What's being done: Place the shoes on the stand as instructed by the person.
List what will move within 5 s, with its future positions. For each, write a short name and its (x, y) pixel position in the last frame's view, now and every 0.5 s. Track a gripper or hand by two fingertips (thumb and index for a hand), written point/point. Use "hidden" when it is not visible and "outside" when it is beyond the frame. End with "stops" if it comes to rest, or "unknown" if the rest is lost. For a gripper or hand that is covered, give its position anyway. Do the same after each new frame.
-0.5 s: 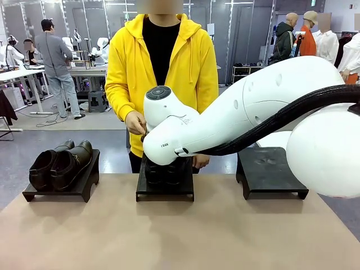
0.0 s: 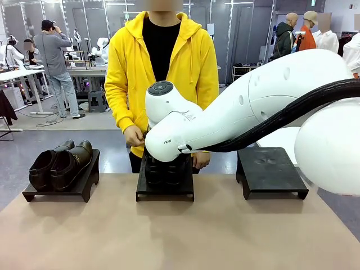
human hand on the left: (142, 138)/(141, 143) (138, 150)/(137, 155) (135, 161)/(133, 167) stops
robot's right gripper: (176, 161)/(155, 160) (177, 161)/(155, 160) (177, 161)/(155, 160) (177, 158)/(154, 157) (193, 144)/(167, 137) (242, 157)/(222, 138) (285, 172)/(274, 146) (285, 173)/(275, 147) (290, 173)/(280, 146) outside/(359, 152) outside

